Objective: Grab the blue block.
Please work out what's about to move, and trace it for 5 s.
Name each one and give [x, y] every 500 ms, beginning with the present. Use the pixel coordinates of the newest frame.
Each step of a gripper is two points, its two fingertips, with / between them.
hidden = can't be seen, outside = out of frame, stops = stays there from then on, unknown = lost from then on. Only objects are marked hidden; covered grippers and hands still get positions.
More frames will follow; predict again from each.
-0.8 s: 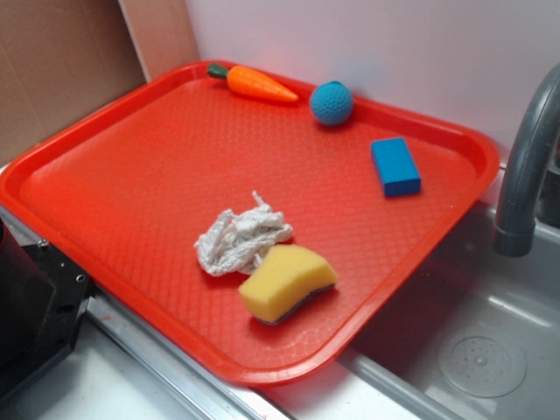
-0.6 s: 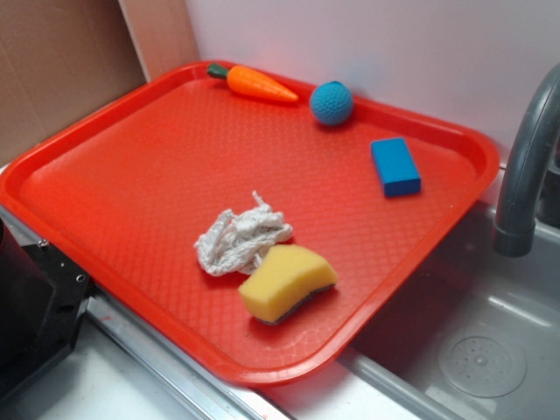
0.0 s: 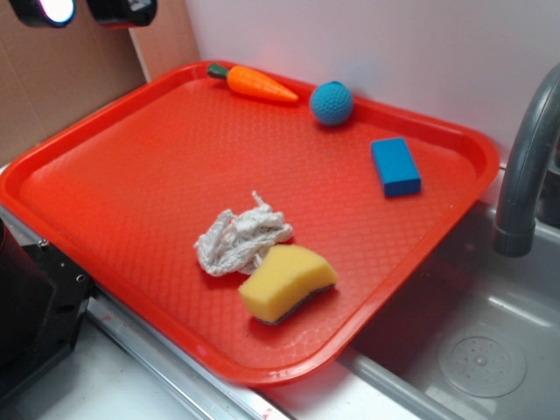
blue block: [395, 166] [395, 166] [395, 166] [395, 166] [395, 166] [395, 166] [395, 166] [363, 153] [310, 130] [257, 108] [226, 94]
black robot gripper: [51, 24]/[119, 24] [72, 30]/[140, 30] [186, 76]/[261, 82] [288, 119]/[369, 119] [309, 126]/[391, 120] [331, 136]/[415, 125] [354, 154]/[439, 143] [331, 149]/[403, 148] [284, 131]/[338, 139] [238, 113]/[273, 130] [210, 102]/[234, 124]

